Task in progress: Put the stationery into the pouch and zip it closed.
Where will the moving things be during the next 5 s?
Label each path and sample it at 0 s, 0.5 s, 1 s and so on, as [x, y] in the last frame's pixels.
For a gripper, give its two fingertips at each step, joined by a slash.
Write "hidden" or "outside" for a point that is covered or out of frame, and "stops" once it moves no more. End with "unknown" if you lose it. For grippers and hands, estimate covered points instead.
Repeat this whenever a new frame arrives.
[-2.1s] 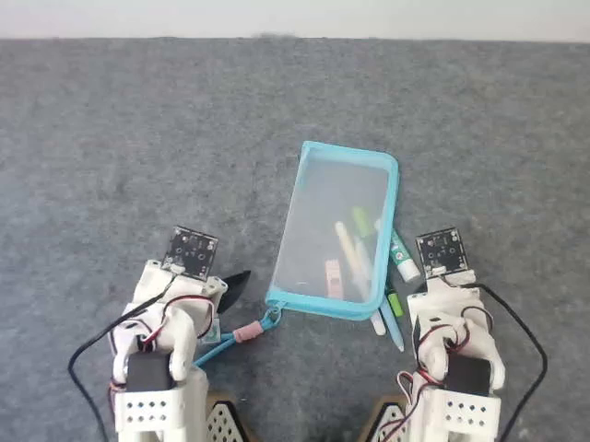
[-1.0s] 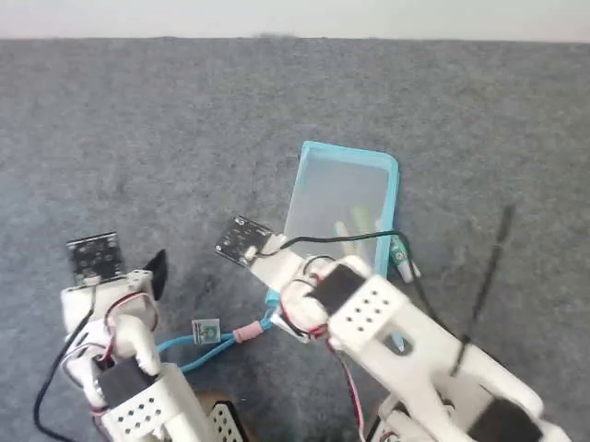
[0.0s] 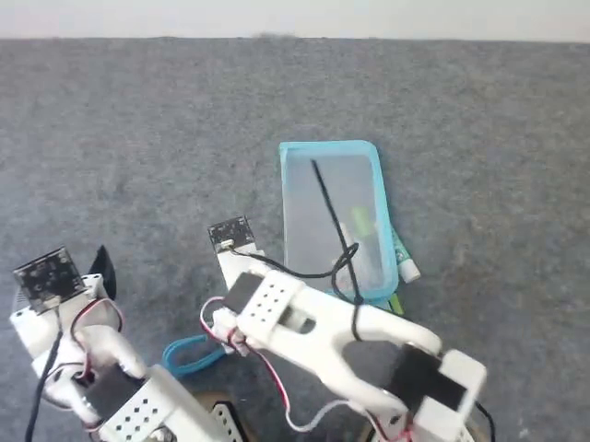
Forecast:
blue mesh zipper pouch: [336, 222] [346, 210] [355, 198] [362, 190] [361, 195] stops
left gripper: [53, 268]/[102, 245] [79, 262]/[131, 247] [105, 255]/[160, 249] [126, 250]/[183, 250] stops
right gripper: [256, 304]/[286, 293] [274, 282]/[302, 270] [292, 260]/[317, 248] [302, 251]/[326, 240] [285, 282]/[312, 280] [287, 271]/[314, 269] [281, 274]/[309, 272] [278, 286]/[307, 285] [282, 285]/[310, 287] [290, 280]/[317, 281] [301, 271]/[327, 271]

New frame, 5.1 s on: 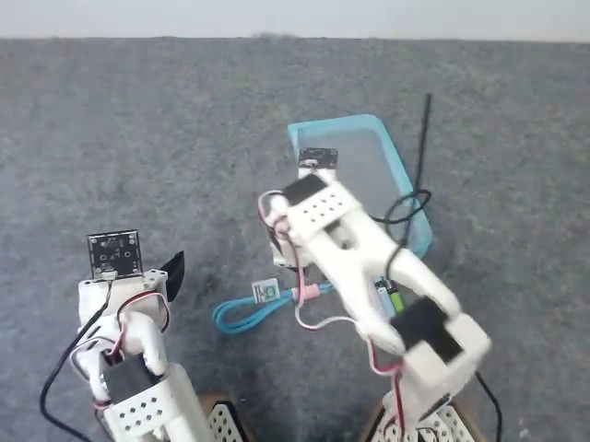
blue mesh zipper pouch: [360, 195] [365, 186] [364, 186] [359, 173] [354, 160] [348, 147] [348, 147] [348, 147] [348, 147] [349, 147] [357, 135]
right gripper: [303, 270]/[329, 269] [333, 262]/[356, 252] [336, 234]/[360, 220] [323, 239]/[347, 226] [309, 244]/[333, 232] [295, 249]/[320, 238] [301, 242]/[326, 233] [298, 259]/[324, 258] [298, 262]/[318, 262] [301, 262]/[314, 261] [323, 230]/[334, 227]

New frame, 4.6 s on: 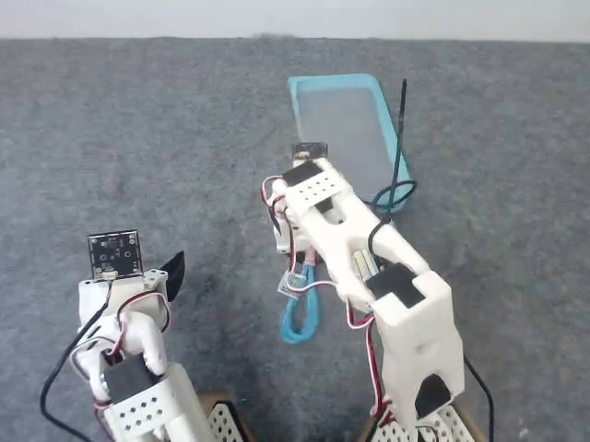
blue mesh zipper pouch: [349, 147] [359, 132] [341, 164] [327, 190] [325, 190] [323, 189] [322, 190] [321, 192] [320, 194] stops
left gripper: [126, 250]/[183, 250] [126, 250]/[183, 249] [164, 229]/[220, 248] [197, 214]/[254, 248] [208, 219]/[271, 252] [219, 224]/[288, 256] stops
right gripper: [302, 262]/[313, 261] [328, 222]/[339, 218] [316, 238]/[325, 233] [305, 252]/[313, 246] [302, 255]/[309, 249] [298, 258]/[306, 252] [297, 262]/[304, 255] [297, 265]/[304, 259] [297, 268]/[304, 262] [297, 268]/[304, 262] [297, 274]/[304, 267]

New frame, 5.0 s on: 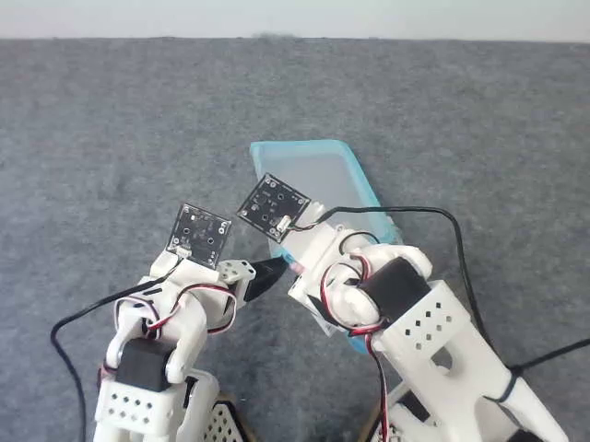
blue mesh zipper pouch: [323, 197] [320, 194] [315, 186] [292, 187] [265, 187] [246, 183] [233, 179] [233, 179] [233, 179] [233, 179] [251, 175]
green and white glue stick: [397, 248] [397, 248] [397, 248] hidden hidden hidden hidden hidden [387, 252] [354, 247] [279, 274]
left gripper: [221, 225]/[289, 258] [209, 217]/[282, 240] [211, 208]/[262, 228] [208, 208]/[229, 215] [190, 211]/[198, 210] [175, 211]/[182, 210] [167, 211]/[174, 210] [167, 211]/[174, 210] [167, 211]/[174, 210] [167, 211]/[174, 210] [196, 215]/[204, 215]
right gripper: [297, 274]/[304, 267] [301, 270]/[309, 263] [297, 275]/[304, 269] [318, 265]/[326, 259] [337, 256]/[344, 249] [347, 246]/[363, 237] [360, 237]/[387, 224] [372, 250]/[398, 238] [380, 260]/[397, 251] [350, 255]/[366, 246] [278, 283]/[289, 269]

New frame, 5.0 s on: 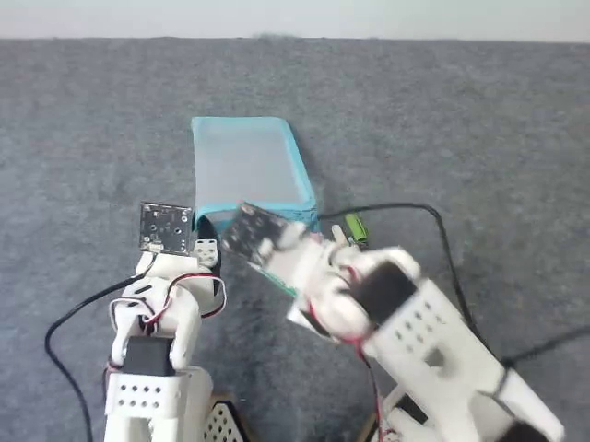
green and white glue stick: [279, 274] hidden hidden [230, 148] stops
left gripper: [196, 215]/[204, 215] [201, 215]/[208, 215] [218, 217]/[226, 218] [219, 219]/[227, 220] [212, 218]/[219, 219] [206, 217]/[213, 218] stops
right gripper: [278, 283]/[289, 269] [267, 234]/[280, 222] [255, 194]/[274, 181] [285, 176]/[308, 164] [323, 227]/[345, 215] [355, 283]/[377, 269] [367, 282]/[387, 270] [370, 280]/[390, 268] [377, 280]/[397, 269] [382, 280]/[402, 270] [378, 281]/[394, 272]

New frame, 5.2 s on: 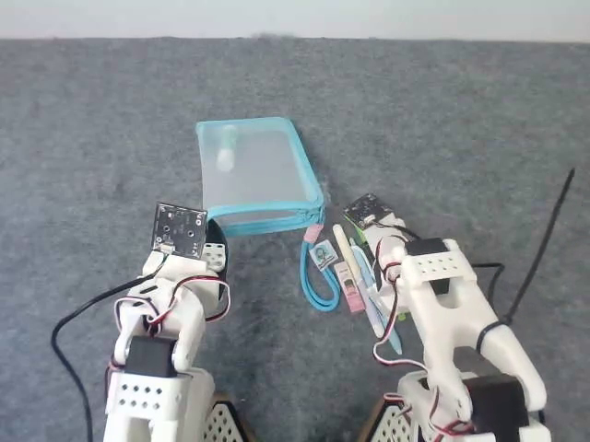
green and white glue stick: [227, 148] [226, 148] [224, 148] [223, 148] [224, 148] [223, 148] [213, 148] stops
green and black marker: [375, 266] [338, 276] [300, 286] [290, 273] [293, 234] [272, 201] [254, 186] [251, 158] stops
light blue pen: [376, 296] [376, 296] [376, 296] [376, 296] [376, 296] hidden hidden [376, 296] [376, 296] [382, 291] [387, 286]
left gripper: [206, 217]/[213, 218] [200, 218]/[206, 218] [193, 218]/[200, 218] [188, 218]/[195, 218] [194, 218]/[200, 218] [205, 218]/[212, 218] stops
right gripper: [374, 282]/[388, 274] [340, 290]/[352, 281] [307, 298]/[315, 288] [298, 284]/[306, 274] [299, 245]/[307, 236] [279, 207]/[289, 197] [286, 204]/[304, 192] [344, 263]/[365, 253] [366, 291]/[385, 280] [377, 285]/[396, 276] [387, 280]/[407, 272]

